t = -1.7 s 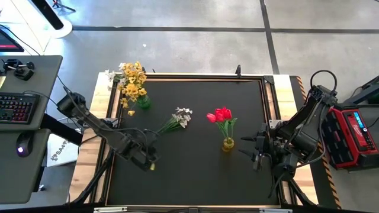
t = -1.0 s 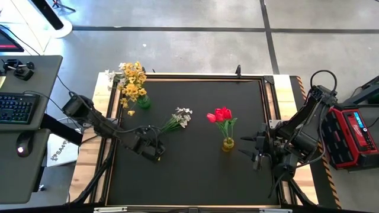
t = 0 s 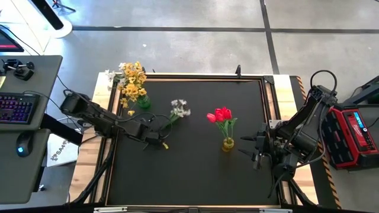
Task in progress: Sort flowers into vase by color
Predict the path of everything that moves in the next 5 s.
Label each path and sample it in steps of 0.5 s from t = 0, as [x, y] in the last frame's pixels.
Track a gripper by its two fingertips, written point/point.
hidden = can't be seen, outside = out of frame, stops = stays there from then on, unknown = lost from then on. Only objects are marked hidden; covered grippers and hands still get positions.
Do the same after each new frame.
white flower bouquet: [175, 115] [180, 128] [179, 142] [162, 158] [175, 162] [175, 151] [171, 147] [172, 145] [167, 142] [158, 139] [150, 133]
left gripper: [161, 127]/[164, 130] [170, 133]/[171, 136] [176, 140]/[176, 142] [174, 147]/[174, 150] [183, 148]/[182, 151] [183, 145]/[183, 148] [182, 141]/[182, 144] [182, 141]/[182, 144] [175, 139]/[175, 142] [163, 136]/[164, 139] [153, 132]/[154, 134]
right gripper: [240, 138]/[238, 150] [220, 148]/[219, 160] [200, 153]/[201, 166] [188, 145]/[188, 157] [185, 146]/[185, 154] [184, 147]/[184, 151] [182, 146]/[182, 149] [182, 146]/[182, 149] [186, 143]/[185, 149] [192, 140]/[190, 149] [197, 137]/[194, 148]

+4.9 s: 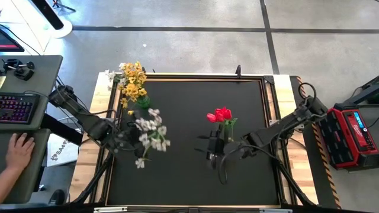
white flower bouquet: [151, 136] [145, 122] [140, 107] [134, 93] [133, 93] [133, 92] [132, 94] [134, 96] [136, 93] [137, 90] [139, 89]
left gripper: [154, 134]/[155, 137] [149, 123]/[150, 126] [145, 112]/[146, 115] [140, 101]/[141, 104] [139, 99]/[140, 102] [140, 102]/[141, 104] [143, 100]/[145, 102] [149, 104]/[151, 106] [147, 101]/[148, 104] [144, 99]/[145, 101] [143, 98]/[144, 100]

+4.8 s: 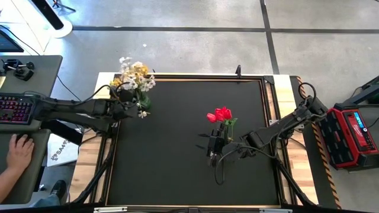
white flower bouquet: [138, 88] [140, 89] [142, 91] [144, 91] [142, 87] [141, 85] [140, 85] [141, 86] [144, 89] [146, 91] [147, 92]
left gripper: [142, 98]/[143, 100] [144, 98]/[145, 100] [146, 98]/[147, 100] [146, 97]/[148, 100] [144, 96]/[145, 98] [142, 95]/[144, 97] [142, 94]/[144, 98] [142, 92]/[145, 99] [142, 90]/[145, 98] [141, 87]/[144, 97] [140, 85]/[143, 95]

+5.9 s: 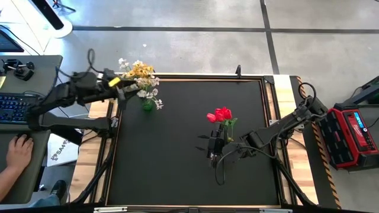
left gripper: [136, 81]/[139, 91] [139, 98]/[144, 107] [142, 115]/[148, 124] [144, 126]/[153, 134] [146, 111]/[155, 120] [142, 111]/[152, 117] [138, 110]/[148, 115] [137, 107]/[148, 111] [137, 104]/[147, 108] [138, 101]/[149, 106] [139, 99]/[151, 105]

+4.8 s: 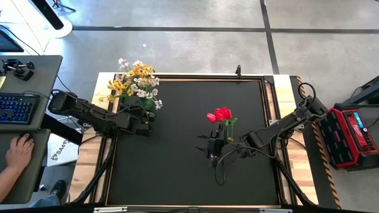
white flower bouquet: [147, 92] [147, 92] [147, 92] [146, 93] [144, 95] [143, 96] [143, 96] [143, 96] [143, 96] [146, 100] [159, 124]
yellow and white flower bouquet: [131, 82] [131, 82] [131, 82] [131, 82] [130, 82] [130, 82] [130, 82] [130, 82] [130, 82] [135, 84] [157, 102]
left gripper: [139, 99]/[150, 105] [139, 99]/[151, 105] [140, 101]/[152, 107] [143, 104]/[152, 110] [144, 109]/[152, 113] [145, 110]/[151, 114] [140, 104]/[149, 110] [137, 99]/[147, 105] [139, 98]/[146, 104] [144, 100]/[149, 106] [161, 119]/[163, 126]

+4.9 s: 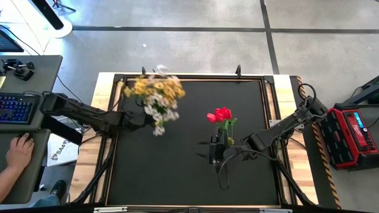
white flower bouquet: [159, 113] [156, 169] [152, 179] [146, 179] [142, 182] [140, 186] [140, 187] [134, 191] [123, 194] [118, 194] [115, 193]
yellow and white flower bouquet: [155, 93] [162, 140] [157, 152] [153, 153] [151, 156] [150, 162] [151, 164] [143, 168] [135, 171] stops
green glass vase: hidden hidden [157, 172] [152, 172] [148, 174] hidden hidden hidden hidden hidden hidden
left gripper: [161, 111]/[164, 118] [162, 152]/[160, 159] [159, 169]/[160, 176] [153, 168]/[155, 175] [149, 169]/[152, 176] [147, 171]/[150, 178] [147, 171]/[151, 177] [140, 175]/[144, 182] [131, 177]/[135, 183] [128, 176]/[133, 183] [127, 175]/[131, 182]
right gripper: [198, 143]/[196, 153] [199, 144]/[198, 155] [197, 142]/[195, 153] [196, 142]/[195, 153] [194, 141]/[194, 153] [193, 141]/[193, 153] [193, 141]/[193, 153] [193, 141]/[193, 153] [191, 136]/[191, 147] stops

